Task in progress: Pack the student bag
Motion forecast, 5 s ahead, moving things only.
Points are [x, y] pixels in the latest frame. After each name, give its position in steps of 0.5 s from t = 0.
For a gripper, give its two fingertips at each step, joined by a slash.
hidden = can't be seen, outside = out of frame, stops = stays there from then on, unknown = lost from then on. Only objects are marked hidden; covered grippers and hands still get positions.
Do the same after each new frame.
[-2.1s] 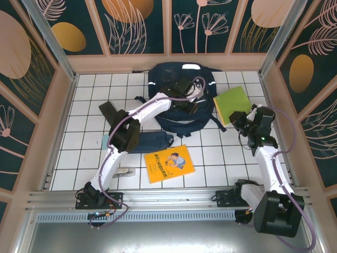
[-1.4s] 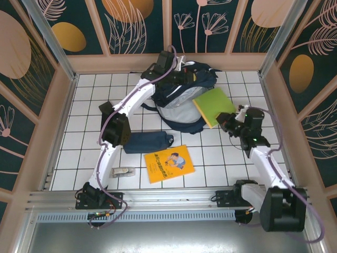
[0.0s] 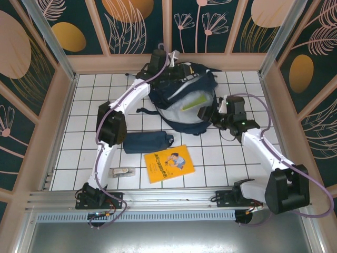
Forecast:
yellow picture book: [169, 164] [170, 164] [171, 164] [172, 163] [173, 163] [175, 162] [179, 155] [184, 144] [186, 132] [190, 112] [194, 92]
robot's left gripper: [187, 73]/[191, 71] [159, 105]/[166, 102] [147, 154]/[153, 152] [150, 163]/[155, 161] [153, 161]/[158, 159] [154, 160]/[159, 159] [155, 159]/[162, 156] [174, 116]/[183, 118] [180, 130]/[184, 131] [183, 124]/[184, 124] [186, 87]/[187, 86]
robot's right gripper: [199, 113]/[210, 119] [185, 148]/[197, 150] [184, 157]/[194, 158] [184, 159]/[191, 160] [189, 154]/[195, 156] [191, 153]/[194, 153] [196, 148]/[196, 148] [198, 135]/[198, 135] [197, 127]/[197, 127] [198, 113]/[210, 113] [197, 122]/[207, 130]

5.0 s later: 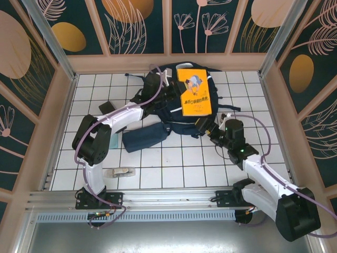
yellow picture book: [194, 92] [198, 94] [202, 92] [212, 91] [220, 97] [228, 103] [230, 106] [232, 107] [235, 107] [224, 105] [201, 104]
robot's left gripper: [186, 88]/[187, 87] [188, 91]/[189, 90] [186, 91]/[186, 89] [191, 86]/[200, 86] [187, 104]/[195, 108] [186, 110]/[195, 116] [187, 115]/[195, 121] [192, 116]/[193, 117] [193, 99]/[193, 100] [194, 85]/[194, 85] [196, 83]/[197, 83]
robot's right gripper: [197, 122]/[207, 130] [194, 108]/[198, 118] [197, 104]/[199, 106] [219, 99]/[220, 100] [232, 111]/[233, 112] [230, 115]/[231, 116] [229, 117]/[230, 118] [230, 117]/[231, 119] [236, 118]/[237, 120] [223, 122]/[224, 123] [203, 115]/[204, 116]

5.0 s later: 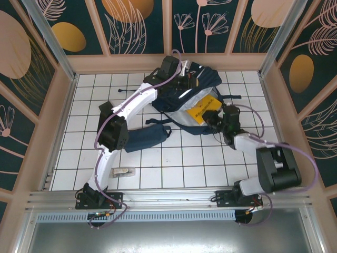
yellow picture book: [201, 104] [189, 98] [192, 97] [192, 96] [193, 96] [192, 96] [191, 96] [189, 97] stops
blue fabric pencil case: [145, 138] [145, 138] [145, 138] [145, 138] [144, 138] [150, 133] [175, 118] [203, 105] hidden hidden hidden
robot's left gripper: [196, 83]/[197, 83] [196, 82]/[196, 82] [193, 77]/[193, 76] [193, 75]/[193, 75] [193, 79]/[193, 79] [192, 78]/[193, 78] [190, 76]/[190, 76] [189, 77]/[189, 77] [191, 77]/[191, 77] [192, 76]/[192, 76] [194, 76]/[195, 75]
robot's right gripper: [203, 114]/[204, 115] [190, 96]/[195, 102] [205, 94]/[216, 101] [177, 126]/[188, 127] [158, 129]/[168, 130] [163, 129]/[163, 129] [212, 112]/[212, 112] [230, 111]/[230, 111] [200, 98]/[200, 98] [197, 99]/[197, 99] [193, 89]/[193, 90]

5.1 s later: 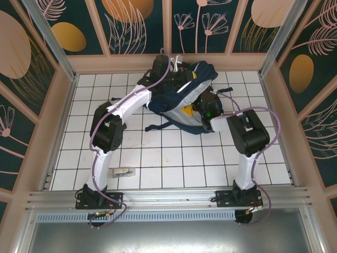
navy backpack: [184, 97] [182, 99] [184, 101] [182, 100] [185, 98] [189, 96] [189, 96] [186, 95] [183, 94] [175, 90] [174, 86]
robot's left gripper: [195, 76]/[195, 76] [193, 78]/[194, 78] [178, 89]/[188, 85] [152, 111]/[164, 104] [155, 90]/[166, 83] [140, 85]/[153, 79] [159, 119]/[171, 112] [152, 109]/[162, 103] [143, 102]/[154, 96] [136, 84]/[149, 79] [154, 110]/[166, 107]
robot's right gripper: [189, 90]/[189, 90] [197, 94]/[202, 102] [214, 97]/[226, 106] [203, 104]/[212, 110] [169, 127]/[178, 130] [190, 100]/[201, 104] [216, 101]/[224, 108] [209, 98]/[212, 101] [206, 99]/[206, 100] [191, 102]/[191, 104] [183, 94]/[184, 95]

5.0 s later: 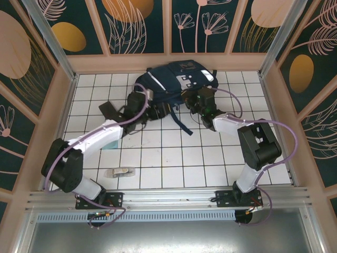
navy backpack: [174, 86] [172, 86] [172, 87] [173, 88] [181, 91] [186, 93] [193, 96] [195, 98] [198, 99] [184, 100] [173, 100]
robot's left gripper: [155, 111]/[167, 107] [167, 111]/[180, 108] [172, 105]/[181, 103] [178, 106]/[179, 106] [157, 118]/[157, 118] [165, 123]/[165, 123] [188, 125]/[188, 125] [192, 132]/[192, 132] [165, 120]/[166, 120] [180, 133]/[180, 133] [195, 125]/[195, 125]
robot's right gripper: [183, 94]/[184, 95] [182, 93]/[182, 94] [182, 92]/[183, 94] [186, 95]/[186, 96] [202, 98]/[202, 99] [206, 92]/[213, 102] [210, 113]/[218, 124] [201, 122]/[201, 123] [211, 120]/[211, 120] [216, 108]/[216, 109] [215, 107]/[222, 116]

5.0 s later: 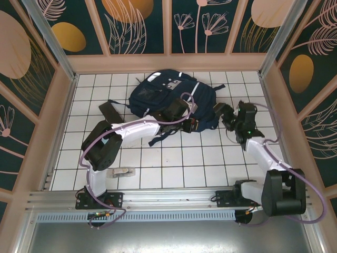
navy backpack: [173, 100] [175, 99] [178, 99] [181, 100] [189, 102] [190, 102] [182, 101] [172, 100] [170, 99] [166, 98] [165, 100]
robot's left gripper: [195, 125]/[195, 125] [186, 130]/[186, 130] [156, 121]/[157, 121] [140, 109]/[156, 104] [144, 95]/[159, 90] [147, 108]/[160, 102] [143, 95]/[159, 91] [163, 93]/[179, 98] [167, 106]/[179, 114] [173, 112]/[173, 112] [175, 110]/[175, 110]
robot's right gripper: [216, 107]/[222, 116] [207, 119]/[207, 119] [211, 118]/[212, 118] [201, 125]/[201, 125] [195, 112]/[203, 116] [213, 107]/[224, 114] [175, 117]/[185, 120] [203, 105]/[216, 112] [203, 110]/[216, 117] [196, 102]/[201, 105] [189, 101]/[194, 104]

